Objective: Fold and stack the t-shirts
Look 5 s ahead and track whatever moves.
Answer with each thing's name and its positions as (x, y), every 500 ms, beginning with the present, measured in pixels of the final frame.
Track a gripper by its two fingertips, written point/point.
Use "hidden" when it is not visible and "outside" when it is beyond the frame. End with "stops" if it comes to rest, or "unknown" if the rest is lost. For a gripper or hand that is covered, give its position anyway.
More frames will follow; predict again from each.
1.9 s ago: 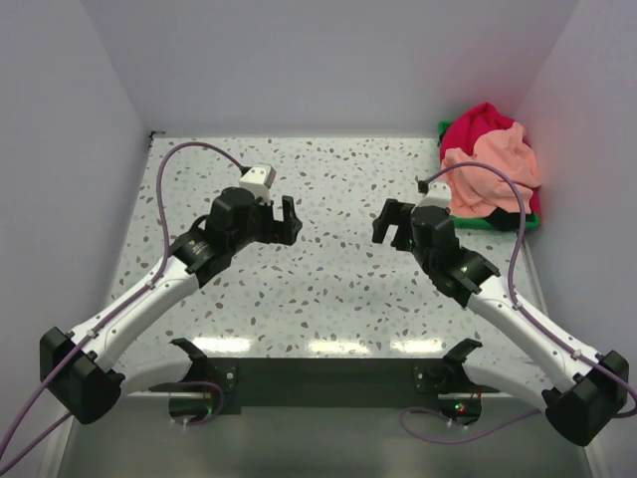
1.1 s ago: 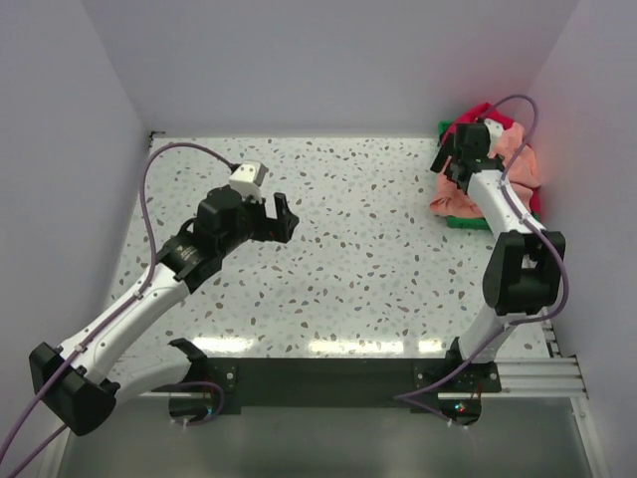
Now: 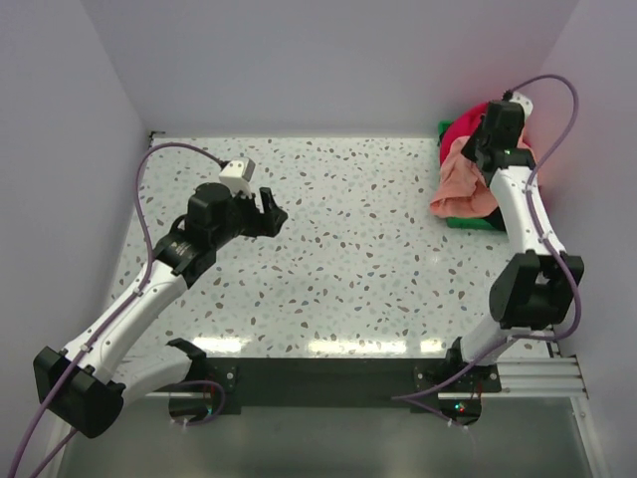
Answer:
salmon pink t-shirt: (481, 177) (377, 184) (308, 198) (330, 216) (333, 219) (333, 219) (336, 217) (336, 216) (336, 216) (322, 223) (293, 210)
robot's left gripper: (260, 211)/(286, 214) (256, 208)/(281, 209) (250, 206)/(275, 204) (251, 254)/(272, 249) (274, 271)/(290, 267) (288, 269)/(291, 269) (285, 255)/(285, 255) (283, 252)/(283, 252) (282, 253)/(282, 253) (253, 212)/(253, 212) (205, 122)/(205, 122)
robot's right gripper: (471, 148)/(472, 148) (365, 109)/(365, 109) (368, 110)/(369, 111) (369, 195)/(393, 200) (343, 242)/(366, 242) (336, 226)/(360, 224) (356, 214)/(357, 213) (335, 211)/(353, 209) (353, 220)/(354, 220) (371, 174)/(372, 174) (360, 144)/(361, 144)

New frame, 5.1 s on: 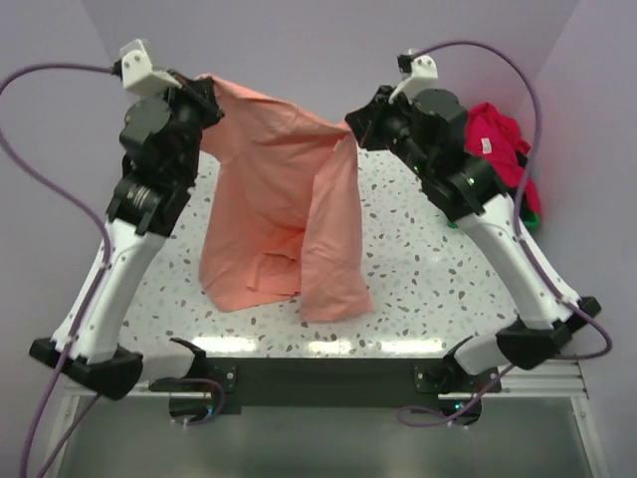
salmon pink t-shirt: (285, 204) (312, 211) (314, 220) (314, 220) (314, 220) (314, 220) (314, 219) (314, 217) (313, 216) (316, 204) (327, 208)
robot's left gripper: (212, 79)/(212, 79) (279, 128)/(299, 122) (243, 236)/(254, 230) (239, 264)/(250, 257) (237, 272)/(251, 262) (236, 267)/(250, 257) (244, 274)/(254, 266) (243, 276)/(252, 269) (250, 252)/(250, 252) (213, 166)/(213, 166) (228, 253)/(231, 250)
robot's right gripper: (351, 115)/(352, 115) (389, 154)/(405, 163) (301, 203)/(323, 198) (281, 255)/(299, 245) (279, 253)/(296, 244) (276, 258)/(291, 249) (286, 250)/(288, 248) (307, 213)/(308, 212) (368, 190)/(369, 190) (437, 149)/(437, 149) (457, 193)/(457, 193)

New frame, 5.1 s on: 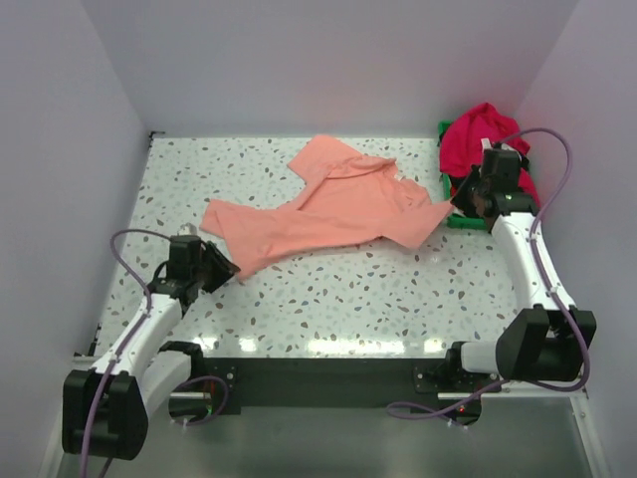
salmon pink t-shirt: (328, 208) (325, 212) (324, 213) (329, 207) (335, 200) (330, 202) (317, 181) (296, 121) (314, 194) (324, 233) (324, 233)
robot's left gripper: (228, 275)/(238, 267) (230, 287)/(242, 277) (237, 289)/(248, 280) (241, 264)/(241, 264) (177, 187)/(177, 187) (151, 132)/(151, 132) (163, 58)/(163, 58) (137, 67)/(137, 67) (197, 256)/(205, 245) (194, 277)/(206, 260) (206, 246)/(212, 236)
robot's right gripper: (455, 199)/(455, 199) (447, 196)/(448, 196) (444, 195)/(445, 195) (443, 196)/(443, 196) (477, 157)/(478, 157) (515, 87)/(516, 87) (439, 40)/(439, 40) (450, 91)/(450, 91) (412, 263)/(419, 269) (422, 253)/(439, 266) (419, 251)/(437, 263)

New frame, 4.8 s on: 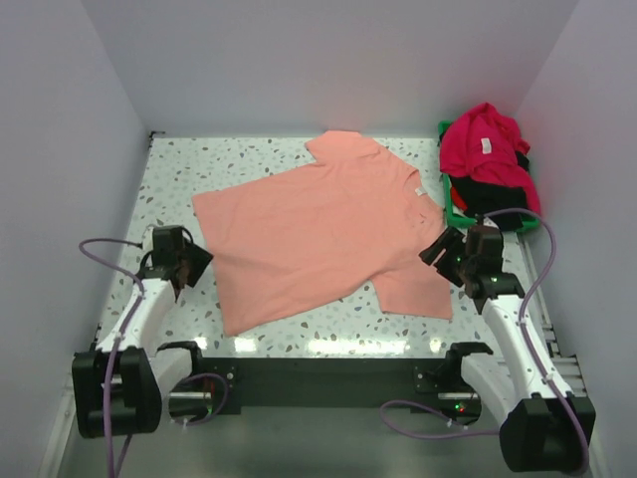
salmon pink t-shirt: (324, 233) (324, 233) (315, 229) (307, 225) stops
robot's left gripper: (202, 270)/(210, 257) (219, 225)/(223, 220) (199, 187)/(202, 183) (190, 192)/(202, 176) (182, 283)/(192, 263) (183, 297)/(191, 280) (183, 305)/(190, 288) (186, 306)/(191, 293) (188, 294)/(188, 294) (186, 284)/(186, 284) (188, 278)/(188, 278)
robot's right gripper: (421, 254)/(439, 267) (406, 237)/(426, 247) (393, 227)/(414, 235) (387, 226)/(409, 234) (401, 254)/(422, 263) (402, 264)/(424, 272) (406, 263)/(428, 272) (408, 265)/(430, 274) (407, 268)/(429, 277) (404, 287)/(421, 295) (399, 304)/(413, 312)

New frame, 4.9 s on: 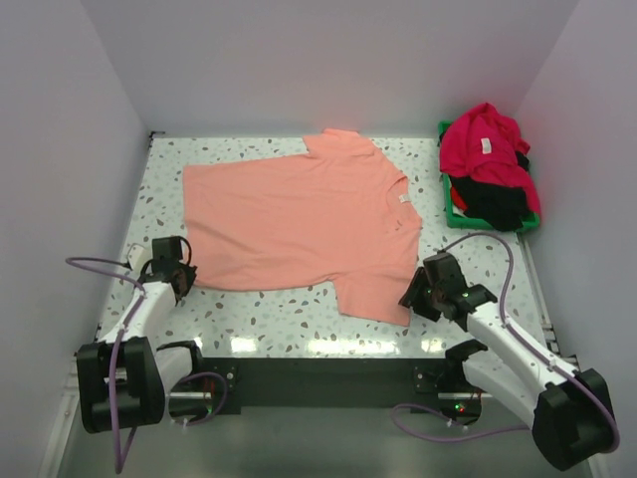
salmon pink t-shirt: (307, 225) (307, 225) (307, 222) (307, 223) (304, 216) (305, 210) (306, 206) stops
robot's left gripper: (187, 279)/(187, 279) (191, 280)/(191, 280) (189, 287)/(189, 287) (188, 290)/(188, 290) (185, 267)/(185, 267) (191, 242)/(191, 242) (187, 234)/(187, 234) (187, 223)/(187, 223) (187, 223)/(188, 222) (174, 228)/(186, 209) (182, 263)/(195, 242)
robot's right gripper: (400, 303)/(414, 310) (402, 312)/(403, 312) (409, 288)/(409, 288) (412, 277)/(412, 277) (392, 233)/(392, 233) (385, 203)/(385, 203) (380, 194)/(380, 194) (386, 187)/(386, 187) (382, 184)/(382, 184) (378, 174)/(388, 180) (360, 216)/(372, 220)

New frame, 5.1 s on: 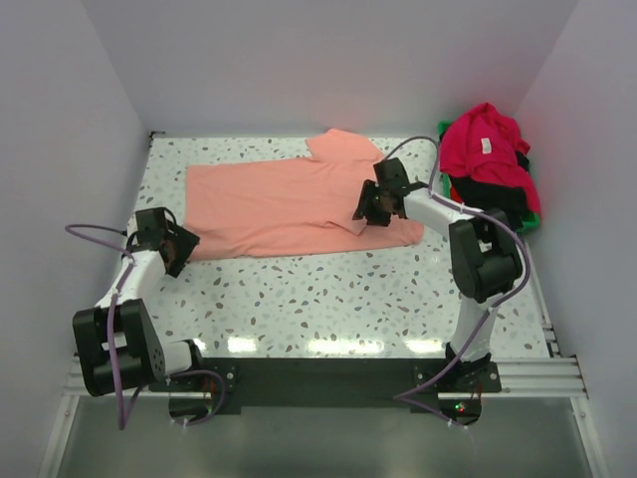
robot's left gripper: (184, 263)/(196, 243) (185, 262)/(197, 241) (185, 261)/(197, 241) (186, 260)/(199, 241) (188, 260)/(200, 240) (188, 260)/(200, 240) (189, 258)/(201, 239) (188, 257)/(200, 237) (186, 267)/(198, 248) (190, 261)/(195, 251) (188, 257)/(188, 257)
robot's right gripper: (355, 218)/(368, 222) (355, 222)/(368, 226) (353, 203)/(353, 204) (337, 186)/(339, 187) (324, 182)/(344, 185) (357, 202)/(372, 203) (357, 208)/(371, 208) (341, 188)/(359, 188) (340, 190)/(363, 192) (378, 216)/(401, 225) (396, 236)/(418, 247)

